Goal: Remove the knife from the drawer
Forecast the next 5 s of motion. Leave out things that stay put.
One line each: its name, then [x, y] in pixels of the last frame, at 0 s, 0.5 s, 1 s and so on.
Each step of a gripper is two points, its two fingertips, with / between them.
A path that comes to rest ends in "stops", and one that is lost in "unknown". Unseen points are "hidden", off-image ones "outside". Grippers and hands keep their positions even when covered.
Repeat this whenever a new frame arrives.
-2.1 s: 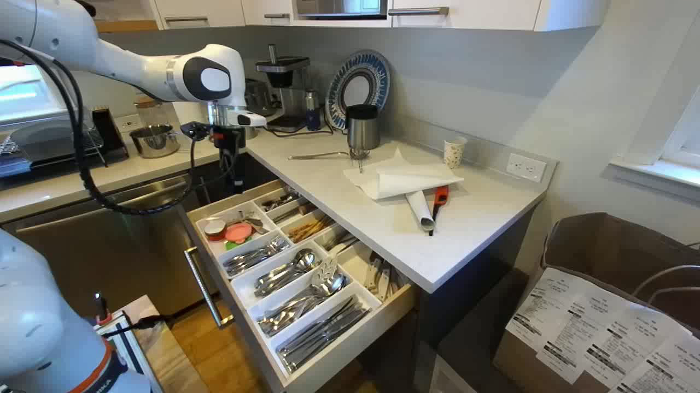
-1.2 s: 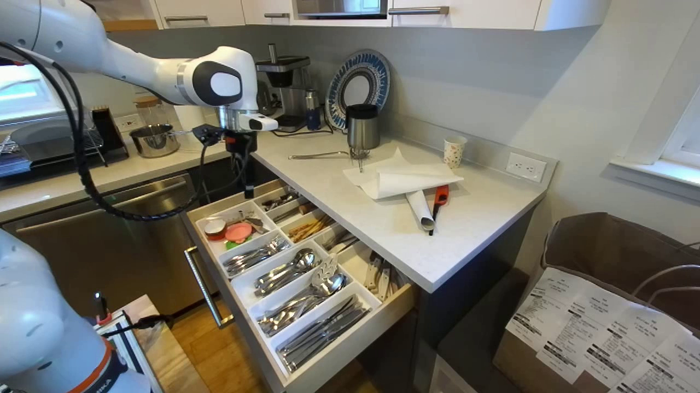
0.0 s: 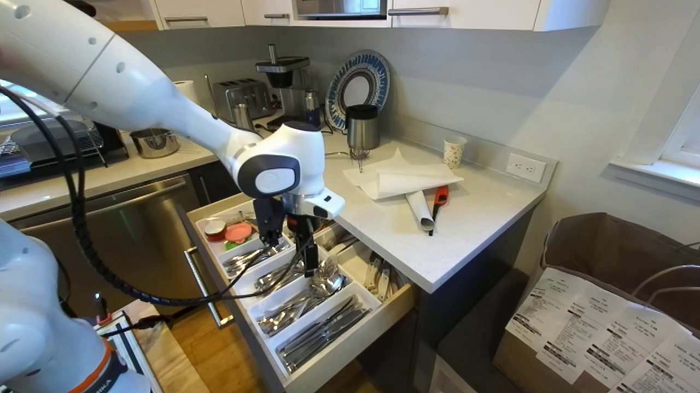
gripper: [309, 275]/[300, 253] [313, 292]/[304, 268] [314, 293]/[304, 270] [322, 318]/[308, 292] [323, 328]/[309, 305] [328, 328]/[319, 312] [331, 331]/[324, 318] [331, 330]/[326, 322] [329, 326]/[328, 325] [330, 321]/[330, 319] [328, 312]/[327, 311]

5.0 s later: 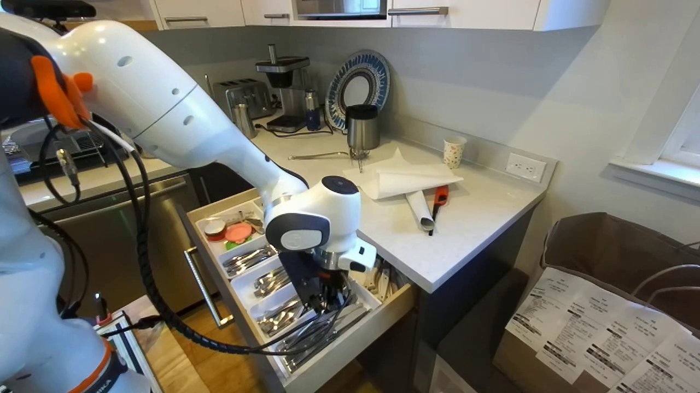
silver table knife: [320, 322] [316, 310] [313, 296] [308, 281] [303, 264] [300, 248] [297, 233] [301, 170] [335, 145] [365, 154] [367, 155]
gripper: [328, 312]/[327, 311] [325, 300]/[324, 298] [322, 292]/[321, 291] [322, 284]/[321, 283] [318, 262]/[317, 260] [300, 241]/[299, 240] [299, 230]/[298, 228] [296, 170]/[295, 169] [328, 145]/[327, 144] [359, 148]/[358, 147] [360, 147]/[359, 146]

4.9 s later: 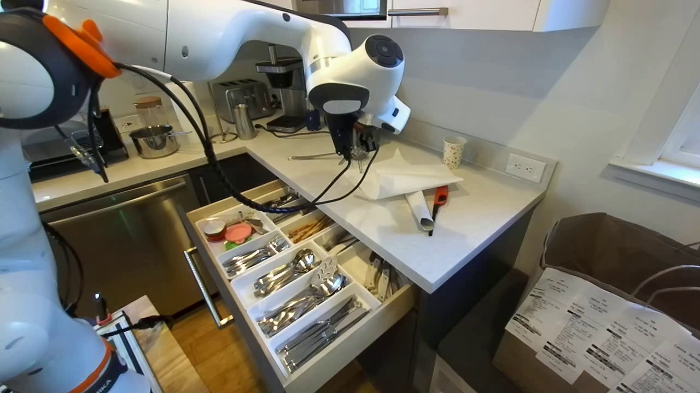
silver table knife: [366, 154] [368, 160] [376, 167] [384, 174] [393, 181] stops
gripper: [360, 147]/[359, 146] [359, 153]/[359, 152] [374, 159]/[374, 158] [386, 172]/[386, 171] [390, 177]/[390, 176] [391, 180]/[392, 176] [391, 180]/[392, 171] [391, 177]/[390, 155] [392, 165]/[381, 144] [386, 169]/[369, 156] [363, 175]/[345, 163]

